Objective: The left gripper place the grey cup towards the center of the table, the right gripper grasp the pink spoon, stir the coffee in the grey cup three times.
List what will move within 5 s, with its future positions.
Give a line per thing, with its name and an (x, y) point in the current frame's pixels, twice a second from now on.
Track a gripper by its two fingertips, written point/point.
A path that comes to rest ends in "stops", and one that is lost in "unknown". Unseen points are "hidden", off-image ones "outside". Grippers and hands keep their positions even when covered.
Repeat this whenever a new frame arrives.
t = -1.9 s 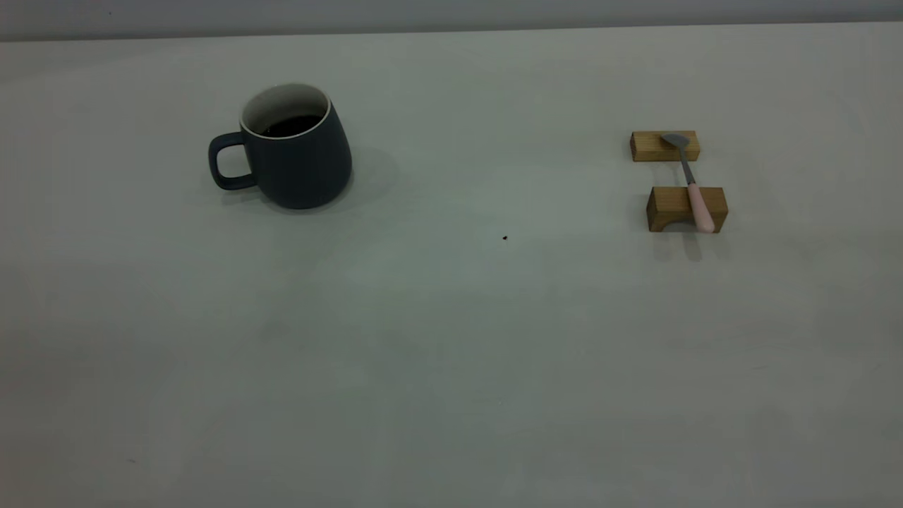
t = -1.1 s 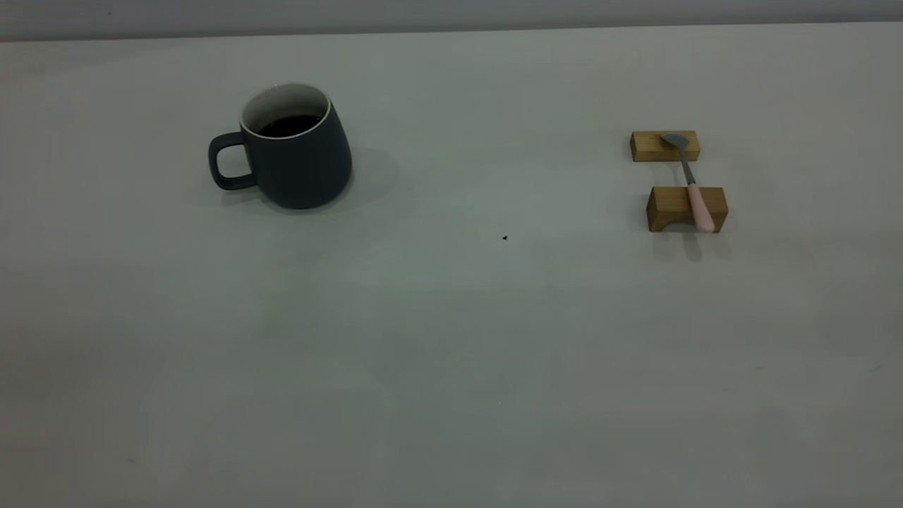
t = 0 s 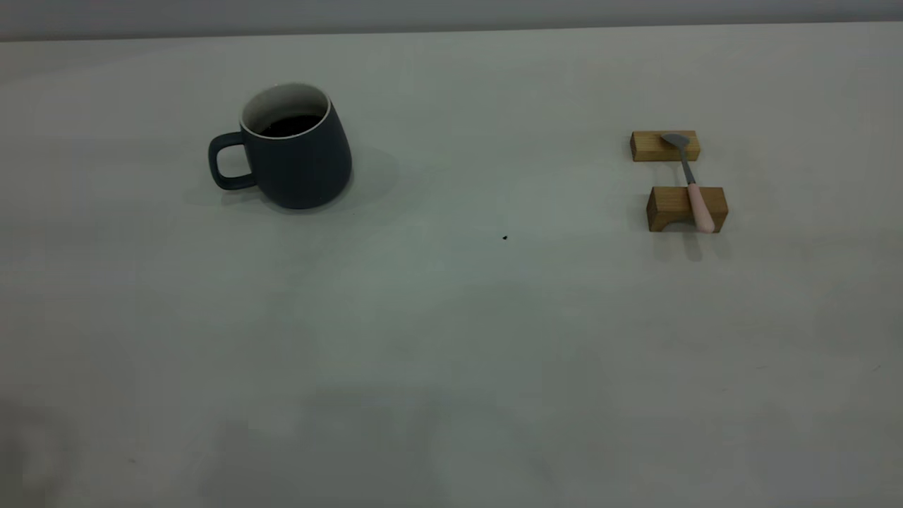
dark grey cup: (289, 147) (289, 147) (289, 147) (305, 147) (342, 147) (412, 148) (464, 148) stops
robot's left gripper: outside outside (141, 86)/(165, 121) (228, 124)/(233, 163) (282, 142)/(272, 185) (376, 136)/(374, 181) (403, 129)/(407, 174) outside outside outside outside

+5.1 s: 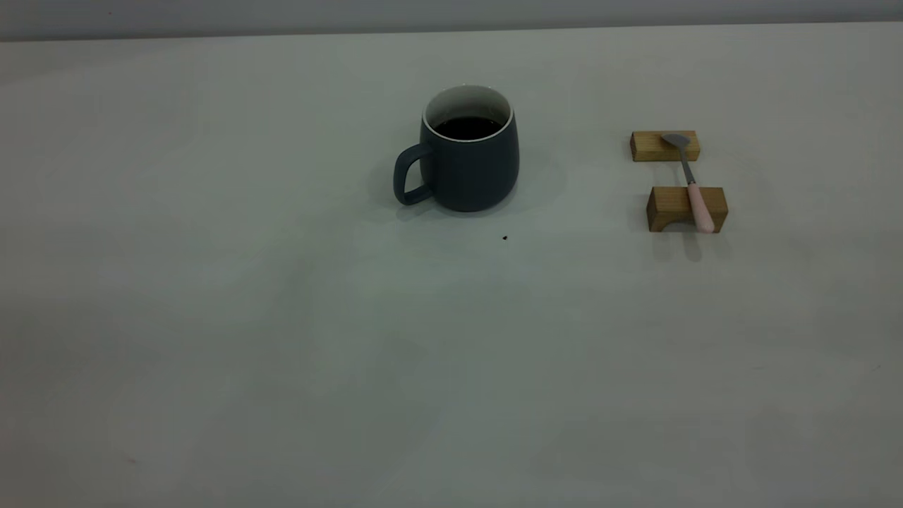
pink-handled spoon: (691, 183) (691, 183) (691, 183) (691, 183) (691, 183) (691, 183) (691, 183) (691, 183) (711, 167) (733, 101) (621, 17)
robot's right gripper: outside outside outside outside (887, 64)/outside (727, 147)/(788, 152) (687, 194)/(746, 199) (675, 229)/(731, 232) (695, 241)/(717, 241) (729, 151)/(742, 152) (524, 10)/(531, 25)

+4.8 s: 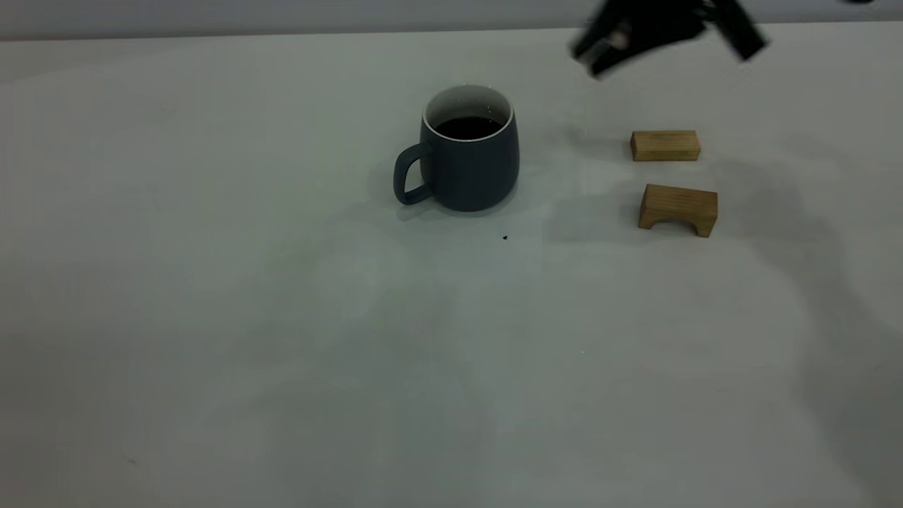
pink-handled spoon: (621, 17) hidden (528, 6) (491, 22) (473, 61) (463, 101) (476, 92) (477, 102) (464, 103) (474, 107) (455, 101)
robot's right gripper: (575, 49)/(585, 61) outside outside outside outside (412, 29)/(410, 37) (400, 4)/(398, 12) (451, 34)/(450, 41) (385, 26)/(383, 34) (447, 38)/(447, 47) (393, 37)/(392, 44)

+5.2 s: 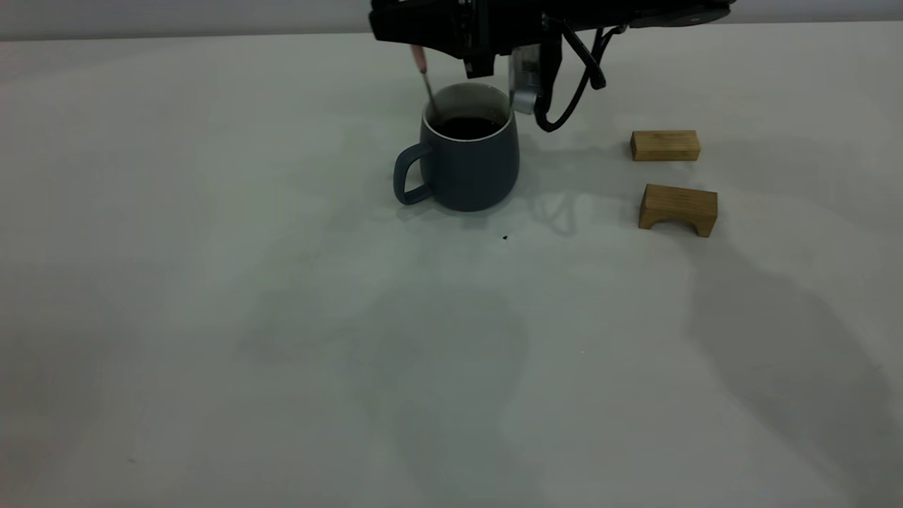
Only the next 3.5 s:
pink-handled spoon: (427, 87) (479, 89) (497, 121) (449, 130) (443, 122) stops
robot's right gripper: (384, 14)/(382, 22) (444, 18)/(443, 27) (452, 61)/(454, 70) outside/(466, 46) outside outside outside outside

